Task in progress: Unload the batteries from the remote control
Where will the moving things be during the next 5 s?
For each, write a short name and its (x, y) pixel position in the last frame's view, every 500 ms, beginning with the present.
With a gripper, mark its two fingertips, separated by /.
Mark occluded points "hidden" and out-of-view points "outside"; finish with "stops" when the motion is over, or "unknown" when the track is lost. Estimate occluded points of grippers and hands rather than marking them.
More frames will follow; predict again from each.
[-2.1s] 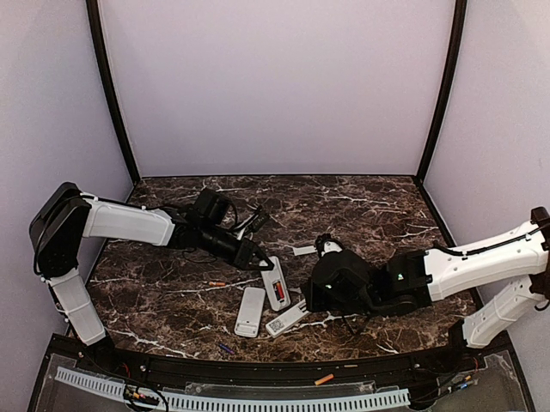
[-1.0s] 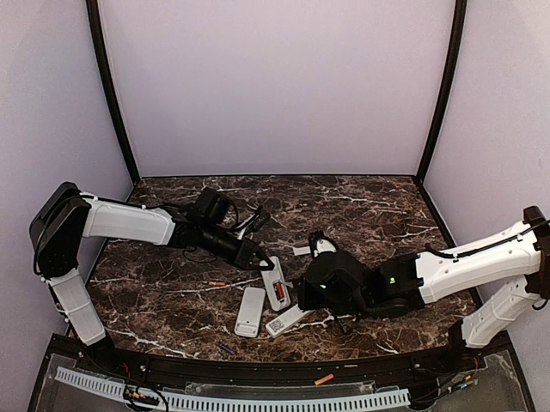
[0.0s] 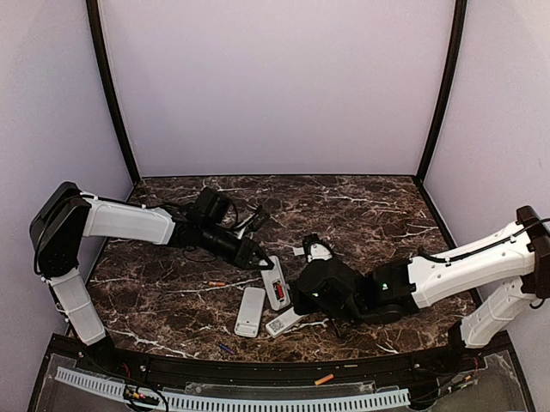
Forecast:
white remote with open battery compartment: (275, 283) (275, 283) (275, 283) (275, 282) (275, 282) (274, 281) (266, 267) (264, 264) (268, 273) (267, 284) (266, 285)
red battery: (280, 291) (280, 291) (280, 291) (280, 289) (281, 290) (281, 291) (283, 304) stops
purple battery: (277, 292) (277, 292) (277, 292) (276, 291) (276, 290) (276, 289) (269, 275) (266, 272) (268, 282) (266, 294) (266, 294)
clear-handled screwdriver: hidden hidden hidden hidden hidden hidden hidden (322, 274) (306, 271) (293, 280) (293, 297)
robot's left gripper: (268, 266)/(271, 267) (268, 266)/(271, 266) (268, 265)/(272, 266) (268, 266)/(271, 266) (268, 264)/(271, 265) (266, 263)/(270, 264) (259, 252)/(263, 253) (257, 247)/(260, 247) (260, 252)/(261, 252) (262, 264)/(262, 264) (263, 264)/(263, 264)
robot's right gripper: (292, 285)/(295, 285) (291, 283)/(294, 283) (292, 284)/(295, 283) (287, 285)/(290, 285) (287, 291)/(290, 291) (292, 292)/(296, 292) (306, 299)/(309, 298) (330, 275)/(333, 274) (316, 276)/(319, 274) (304, 286)/(305, 283) (300, 299)/(302, 296)

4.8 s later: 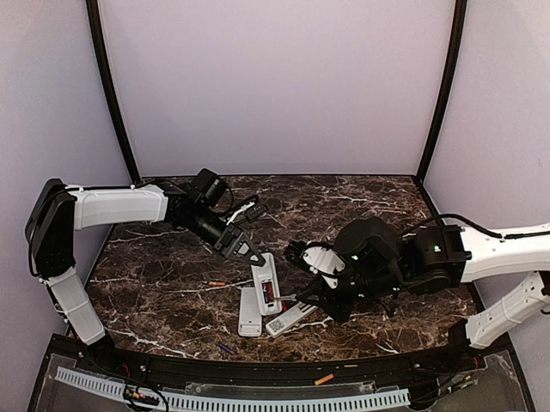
clear-handled screwdriver: (294, 298) (292, 296) (293, 297) (292, 298) (291, 299) (291, 297) (291, 294) (292, 290) (290, 288) (290, 286) (292, 283)
robot's left gripper: (262, 264)/(263, 263) (263, 265)/(263, 265) (263, 267)/(263, 267) (263, 268)/(263, 268) (263, 270)/(263, 270) (263, 270)/(263, 270) (263, 268)/(264, 269) (262, 264)/(264, 265) (262, 263)/(264, 264) (260, 261)/(262, 263) (259, 252)/(262, 254)
robot's right gripper: (301, 298)/(303, 295) (296, 294)/(298, 291) (297, 299)/(299, 296) (297, 299)/(298, 296) (297, 300)/(298, 298) (297, 300)/(298, 298) (296, 295)/(297, 292) (296, 292)/(297, 289) (294, 291)/(295, 289) (293, 289)/(294, 287) (289, 290)/(290, 288)

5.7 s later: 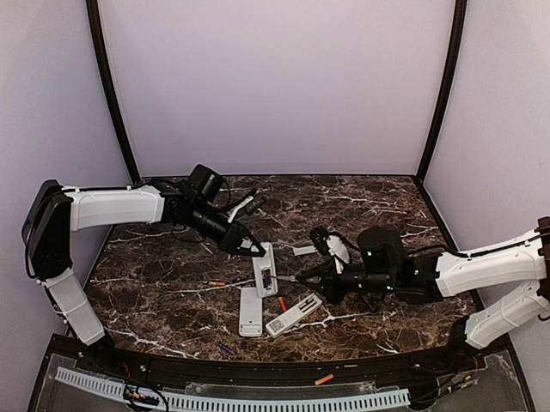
white remote with open battery compartment: (265, 270) (266, 270) (264, 275) (263, 278) (263, 276) (261, 270) (255, 257) (253, 251) stops
purple battery: (265, 279) (266, 280) (264, 284) (262, 287) (262, 285) (261, 278) (257, 265) (256, 259) stops
clear-handled screwdriver: (294, 279) (291, 283) (290, 283) (290, 283) (290, 282) (292, 276) (294, 258) (287, 252) (282, 248) stops
robot's left gripper: (262, 252)/(263, 254) (263, 253)/(264, 254) (262, 255)/(263, 257) (262, 259)/(263, 260) (261, 254)/(262, 256) (260, 250)/(262, 253) (247, 239)/(251, 240) (242, 234)/(245, 234) stops
robot's right gripper: (300, 279)/(302, 278) (297, 283)/(299, 281) (293, 282)/(295, 280) (292, 281)/(293, 279) (295, 277)/(296, 276) (291, 276)/(292, 275) (308, 248)/(309, 248) (292, 259)/(295, 259) (292, 236)/(294, 238) (287, 243)/(290, 245) (284, 241)/(286, 243)

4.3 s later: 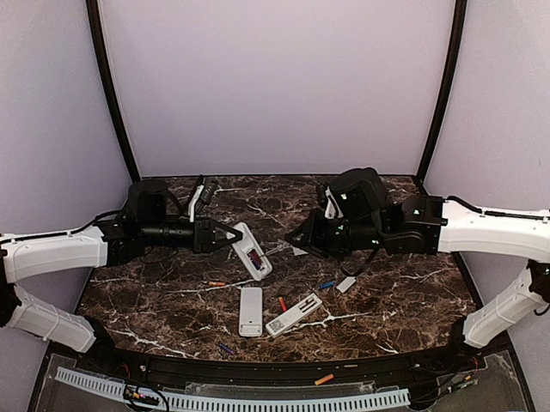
white remote with open battery compartment: (251, 251) (251, 249) (251, 251) (248, 257) (246, 258) (220, 254) (207, 251) (209, 247) (210, 248) (213, 254) (213, 255)
purple battery: (253, 259) (254, 258) (257, 263) (270, 294) (303, 351) (294, 362) stops
clear-handled screwdriver: (281, 247) (281, 251) (279, 246) (272, 249) (282, 245) (308, 253) (310, 266) (310, 268) (311, 269) stops
blue battery: (327, 284) (327, 284) (327, 284) (327, 284) (327, 284) (327, 284) (327, 284) (327, 284) (327, 284) (328, 288) (323, 299)
robot's left gripper: (239, 235)/(241, 236) (239, 233)/(241, 234) (240, 234)/(243, 235) (242, 236)/(244, 237) (241, 239)/(244, 239) (206, 242)/(209, 240) (195, 233)/(198, 230) (200, 231)/(203, 228) (197, 234)/(204, 228) (185, 242)/(203, 231) (170, 223)/(190, 213)
robot's right gripper: (288, 239)/(291, 240) (285, 243)/(287, 244) (281, 239)/(283, 241) (273, 244)/(276, 246) (289, 233)/(291, 234) (316, 251)/(318, 252) (310, 262)/(313, 264) (306, 265)/(310, 267) (305, 263)/(321, 269) (308, 260)/(336, 267) (315, 253)/(344, 260)

